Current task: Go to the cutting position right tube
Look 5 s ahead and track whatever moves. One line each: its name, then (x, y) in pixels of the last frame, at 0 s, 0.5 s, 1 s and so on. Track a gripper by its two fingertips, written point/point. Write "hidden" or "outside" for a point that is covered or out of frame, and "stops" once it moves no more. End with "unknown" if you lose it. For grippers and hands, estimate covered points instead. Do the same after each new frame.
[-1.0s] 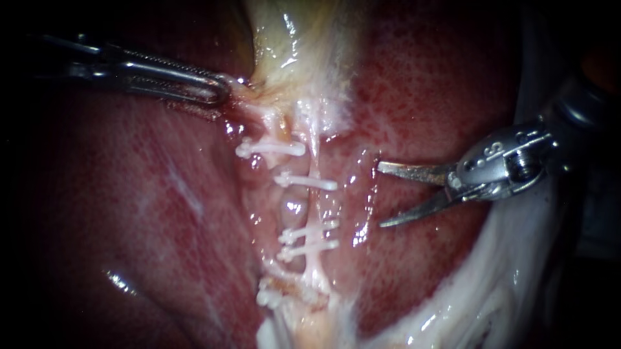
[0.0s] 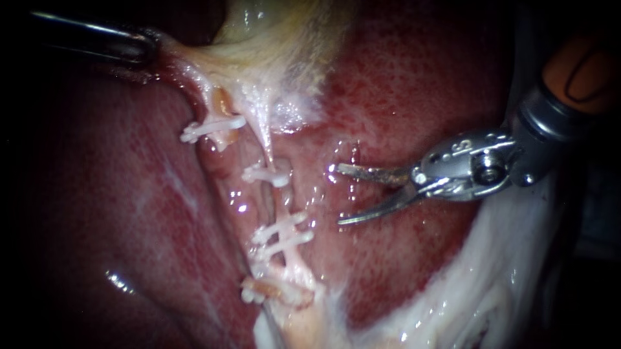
thin pink tissue tube: (278, 194) (278, 194) (278, 194) (278, 194) (278, 194) (278, 194) (277, 194) (273, 195) (264, 196) stops
white surgical clip: (266, 175) (266, 175) (266, 175) (266, 175) (266, 175) (265, 175) (265, 176) (261, 179) (254, 184) stops
white surgical clip: (279, 228) (279, 228) (279, 228) (279, 228) (279, 228) (279, 228) (278, 228) (275, 231) (269, 235) stops
white surgical clip: (284, 245) (284, 245) (284, 245) (284, 245) (284, 245) (284, 245) (283, 246) (280, 248) (274, 253) stops
clipped duct stump with orange tip: (277, 292) (277, 292) (277, 292) (277, 292) (277, 292) (277, 292) (276, 292) (273, 293) (266, 297) (258, 302) (256, 300)
right gripper: (331, 170)/(338, 222) (311, 174)/(309, 221) (283, 196)/(288, 235) (259, 202)/(267, 241) (259, 204)/(264, 241) (274, 203)/(273, 238) (278, 199)/(276, 233) (245, 194)/(254, 229) (221, 199)/(233, 233) (198, 205)/(212, 240) (197, 202)/(212, 238)

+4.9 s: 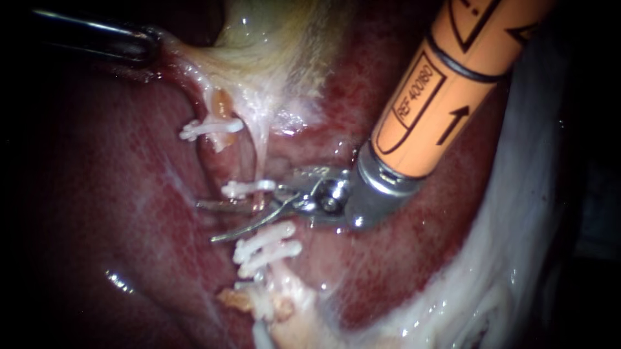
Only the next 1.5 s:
thin pink tissue tube: (259, 198) (268, 194) (295, 196) (295, 196)
white surgical clip: (249, 187) (257, 182) (295, 115) (294, 115)
white surgical clip: (265, 238) (272, 233) (314, 270) (316, 270)
white surgical clip: (271, 257) (277, 253) (299, 276) (301, 276)
clipped duct stump with orange tip: (256, 302) (255, 296) (278, 300) (279, 299)
right gripper: (196, 204)/(212, 239) (200, 195)/(214, 231) (204, 215)/(204, 218) (207, 214)/(207, 217)

